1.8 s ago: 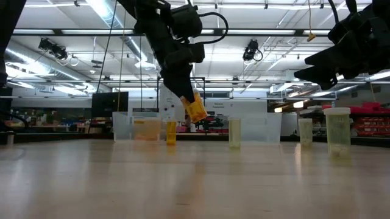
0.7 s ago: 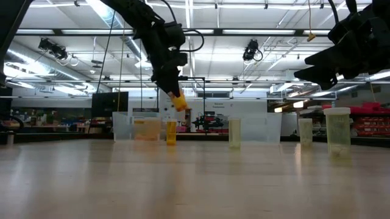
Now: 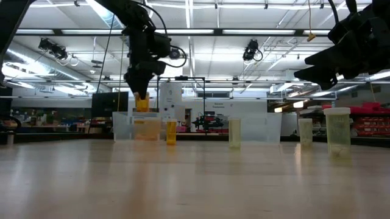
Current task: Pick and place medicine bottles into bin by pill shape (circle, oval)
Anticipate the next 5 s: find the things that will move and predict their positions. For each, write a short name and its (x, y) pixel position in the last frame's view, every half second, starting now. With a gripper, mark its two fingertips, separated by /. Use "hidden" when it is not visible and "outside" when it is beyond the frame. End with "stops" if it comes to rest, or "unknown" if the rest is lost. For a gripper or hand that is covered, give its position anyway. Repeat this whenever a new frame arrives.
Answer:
orange pill bottle: (142, 102) (138, 103) (135, 113) (135, 120) (135, 127) (134, 129) stops
robot's left gripper: (138, 103)/(143, 102) (133, 104)/(139, 103) (130, 114)/(136, 114) (131, 114)/(137, 114) (131, 124)/(137, 124) (128, 126)/(133, 127) (123, 124)/(130, 124) (136, 107)/(142, 106) (152, 74)/(156, 71) (152, 18)/(155, 8) (132, 18)/(133, 7)

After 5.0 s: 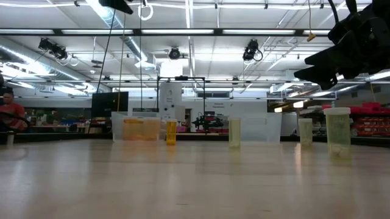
robot's left gripper: (132, 18)/(133, 7) (135, 31)/(133, 18) (138, 48)/(132, 37) (129, 48)/(122, 41) (118, 51)/(110, 43) (114, 48)/(106, 40) (113, 52)/(104, 46) (113, 60)/(104, 53) (113, 63)/(103, 56) stops
robot's right gripper: (304, 63)/(294, 77) (304, 63)/(294, 77) (304, 63)/(294, 77) (304, 63)/(294, 77) (304, 63)/(294, 77) (301, 53)/(292, 70) (303, 6)/(292, 29) (290, 22)/(284, 43) (256, 15)/(258, 34) (223, 35)/(230, 48) (209, 52)/(220, 63)

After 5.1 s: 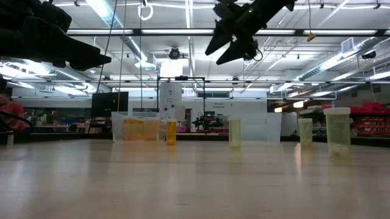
robot's right gripper: (206, 54)/(217, 64) (193, 66)/(205, 75) (192, 82)/(204, 89) (189, 84)/(200, 92) (205, 92)/(216, 99) (216, 83)/(226, 89) (213, 72)/(223, 79) (224, 91)/(233, 93) (228, 109)/(235, 109) (232, 124)/(240, 124) (232, 125)/(238, 125)

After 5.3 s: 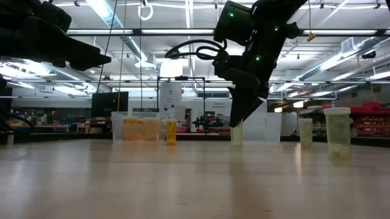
pale green pill bottle: (236, 132) (229, 125) (216, 106) (220, 105) (228, 108) (235, 111) (243, 117) (251, 124) (258, 130) stops
robot's right gripper: (233, 125)/(237, 125) (225, 116)/(229, 117) (212, 96)/(215, 97) (217, 97)/(220, 98) (224, 102)/(227, 102) (232, 106)/(235, 105) (239, 113)/(242, 112) (250, 124)/(254, 123) (252, 125)/(257, 125) (251, 126)/(257, 125) (248, 123)/(254, 122)

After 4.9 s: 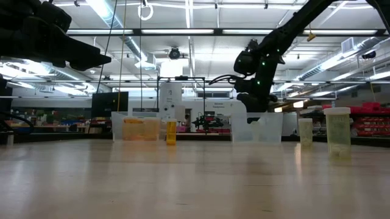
pale green pill bottle: (306, 133) (306, 133) (306, 133) (306, 133) (306, 133) (307, 133) (309, 133) (310, 133) (309, 130) (297, 117) (269, 90)
robot's right gripper: (248, 123)/(254, 122) (248, 123)/(254, 122) (242, 108)/(248, 107) (234, 91)/(237, 93) (254, 94)/(255, 96) (287, 114)/(288, 114) (306, 127)/(307, 126) (308, 126)/(310, 126) (313, 126)/(314, 126) (299, 109)/(300, 110) (270, 79)/(272, 81)

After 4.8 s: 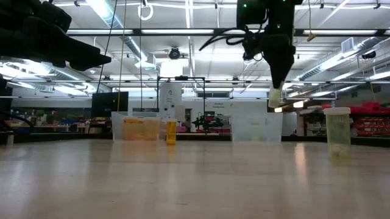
pale green pill bottle: (275, 94) (255, 81) (243, 91) (253, 114) (260, 129) stops
robot's right gripper: (277, 87)/(279, 89) (256, 75)/(258, 76) (242, 85)/(245, 86) (255, 109)/(258, 108) (259, 124)/(262, 124) (259, 124)/(262, 124) (259, 124)/(262, 124) (258, 124)/(261, 124) (257, 125)/(262, 124) (249, 119)/(255, 119) (234, 108)/(238, 106)

